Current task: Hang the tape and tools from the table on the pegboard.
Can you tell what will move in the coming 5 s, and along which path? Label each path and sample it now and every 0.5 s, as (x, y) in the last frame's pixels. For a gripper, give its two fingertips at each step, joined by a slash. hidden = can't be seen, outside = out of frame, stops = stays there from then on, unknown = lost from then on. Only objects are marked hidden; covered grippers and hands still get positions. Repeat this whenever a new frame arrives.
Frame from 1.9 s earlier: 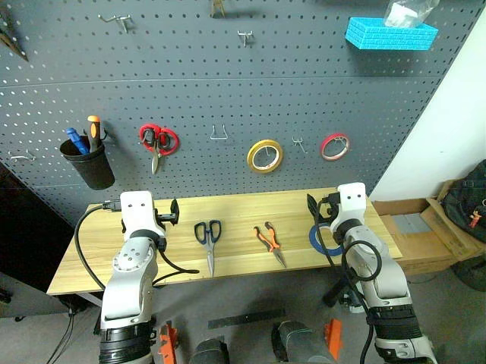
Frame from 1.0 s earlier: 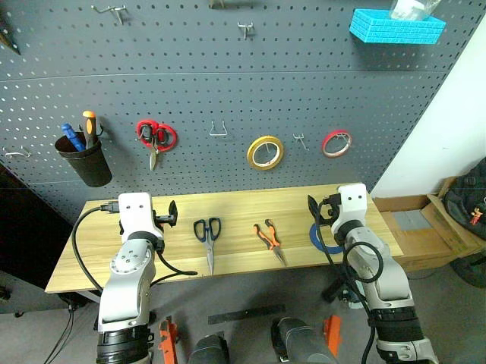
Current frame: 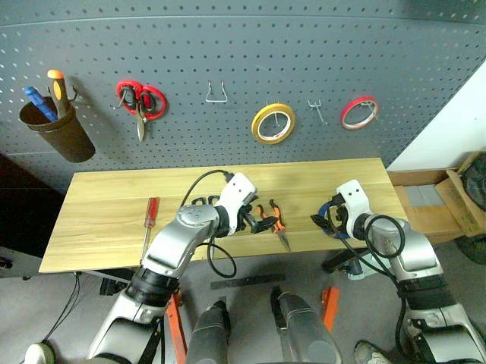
blue tape roll: (338, 220) (345, 217) (345, 217) (345, 214) (341, 192) (332, 160) (323, 128) (315, 118) (314, 116) (316, 115) (320, 115)
left gripper: (256, 198)/(278, 219) (284, 200)/(302, 223) (285, 201)/(303, 224) (284, 196)/(303, 219) (274, 167)/(298, 190) (263, 157)/(290, 176) (253, 147)/(282, 162) (255, 142)/(284, 157) (248, 174)/(275, 189) (217, 214)/(245, 230) (198, 227)/(227, 244)
right gripper: (311, 216)/(339, 199) (314, 217)/(340, 199) (320, 219)/(339, 206) (328, 218)/(335, 212) (323, 204)/(330, 200) (313, 176)/(320, 170) (303, 148)/(311, 140) (295, 143)/(320, 129) (296, 165)/(328, 151) (279, 197)/(307, 180) (267, 220)/(288, 204)

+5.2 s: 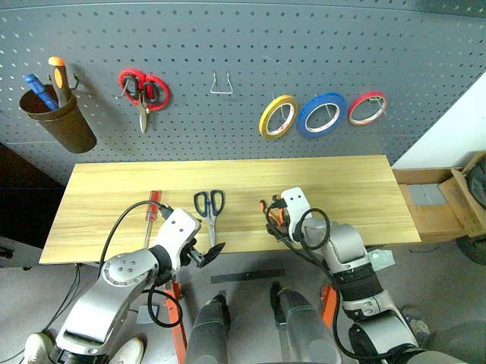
blue tape roll: (321, 115) (323, 115) (321, 115) (321, 115) (323, 114) (334, 115) (341, 115) stops
orange and black pliers: (277, 219) (277, 219) (276, 219) (274, 194) (236, 94) (234, 30) (226, 27) (230, 39) (232, 37) (232, 44) (234, 44)
blue-handled scissors: (210, 215) (210, 215) (210, 215) (210, 214) (211, 214) (216, 212) (219, 211) stops
red-handled screwdriver: (151, 218) (151, 218) (151, 218) (150, 217) hidden (156, 215) (159, 212) stops
left gripper: (197, 226)/(226, 243) (201, 226)/(229, 243) (205, 224)/(232, 242) (200, 205)/(231, 224) (187, 153)/(224, 168) (167, 124)/(209, 134) (169, 113)/(210, 124) (174, 114)/(213, 126) (172, 117)/(212, 129) (170, 122)/(211, 133) (169, 124)/(210, 136)
right gripper: (267, 226)/(286, 212) (273, 225)/(283, 219) (275, 224)/(282, 220) (272, 202)/(279, 197) (228, 113)/(248, 106) (218, 32)/(240, 27) (210, 24)/(233, 20) (218, 40)/(238, 36) (220, 40)/(241, 36) (222, 49)/(242, 45) (224, 48)/(245, 45)

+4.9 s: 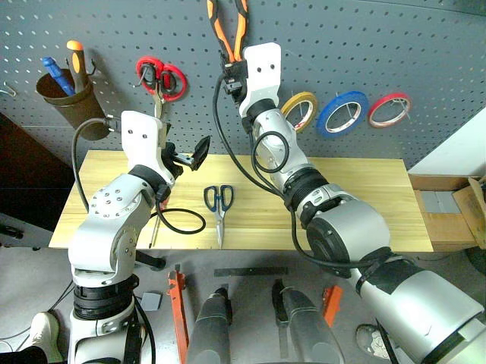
blue tape roll: (342, 115) (343, 115) (340, 115) (343, 115) (344, 115) (345, 116) (343, 115) (323, 113) (319, 111) (323, 112) (324, 112)
orange and black pliers: (232, 49) (245, 24) (248, 29) (250, 47) (248, 63) (253, 70) (254, 72) (234, 75) (229, 74) stops
red-handled screwdriver: (159, 210) (161, 210) (161, 210) (164, 209) (164, 209) (165, 209) hidden (154, 213) (151, 215) stops
left gripper: (169, 124)/(210, 136) (169, 124)/(210, 136) (168, 125)/(208, 137) (163, 128)/(204, 140) (163, 128)/(204, 140) (166, 128)/(207, 139) (176, 158)/(220, 162) (195, 213)/(236, 212) (196, 229)/(235, 227) (191, 231)/(229, 229) (191, 231)/(229, 229)
right gripper: (222, 55)/(242, 51) (232, 24)/(254, 21) (235, 28)/(257, 27) (239, 49)/(259, 47) (228, 74)/(264, 70) (228, 95)/(265, 82) (235, 143)/(265, 119) (234, 217)/(246, 176) (245, 250)/(251, 210) (259, 257)/(260, 217) (260, 259)/(260, 218)

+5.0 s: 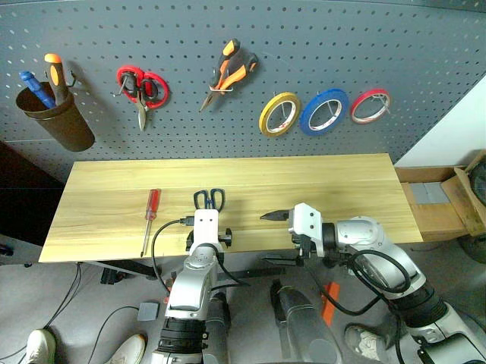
blue-handled scissors: (210, 214) (207, 214) (204, 215) (180, 180) (153, 146) (131, 118) (135, 120) (140, 121) (143, 114) (146, 107) (144, 106)
left gripper: (191, 231)/(229, 229) (193, 231)/(218, 229) (197, 230)/(207, 230) (175, 201)/(182, 201) (147, 171)/(156, 171) (125, 147)/(135, 147) (129, 148)/(139, 148) (133, 148)/(142, 148) (125, 144)/(149, 144) (115, 160)/(159, 159) (117, 195)/(162, 193)
right gripper: (260, 259)/(260, 218) (256, 254)/(259, 214) (252, 248)/(258, 210) (242, 222)/(256, 185) (237, 196)/(257, 162) (233, 174)/(259, 143) (233, 175)/(260, 145) (234, 177)/(260, 146) (233, 178)/(259, 147) (232, 187)/(256, 156) (225, 210)/(246, 177)

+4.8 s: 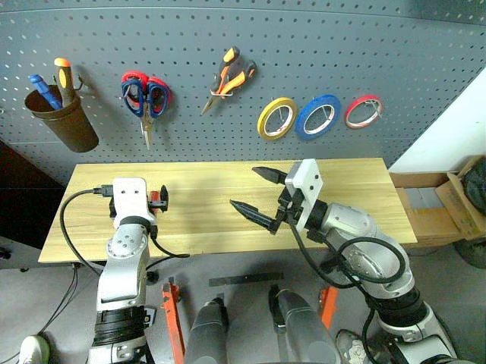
blue tape roll: (317, 117) (318, 112) (318, 110) (317, 108) (318, 107) (323, 108) stops
orange and black pliers: (229, 80) (227, 74) (224, 71) (222, 69) (221, 68) (225, 67) (226, 68) (226, 68) stops
blue-handled scissors: (146, 108) (141, 103) (136, 101) (133, 100) (132, 99) (133, 99) (134, 99) (134, 99) (135, 98) stops
red-handled screwdriver: (151, 218) (149, 217) (146, 217) (145, 217) (144, 217) (136, 197) (88, 115) (15, 49) (17, 45) (19, 42) (32, 71)
left gripper: (118, 187)/(164, 185) (115, 207)/(158, 205) (124, 204)/(164, 203) (136, 204)/(158, 203) (141, 204)/(150, 203) (134, 183)/(144, 182) (82, 106)/(93, 106) (8, 29)/(20, 29) (10, 30)/(22, 30) (12, 32)/(25, 32) (10, 52)/(39, 50)
right gripper: (229, 200)/(252, 168) (219, 224)/(236, 189) (222, 228)/(240, 193) (226, 226)/(245, 191) (230, 222)/(249, 188) (226, 211)/(247, 178) (219, 196)/(242, 163) (212, 180)/(238, 147) (205, 147)/(237, 119) (198, 114)/(235, 90) (202, 114)/(238, 88)

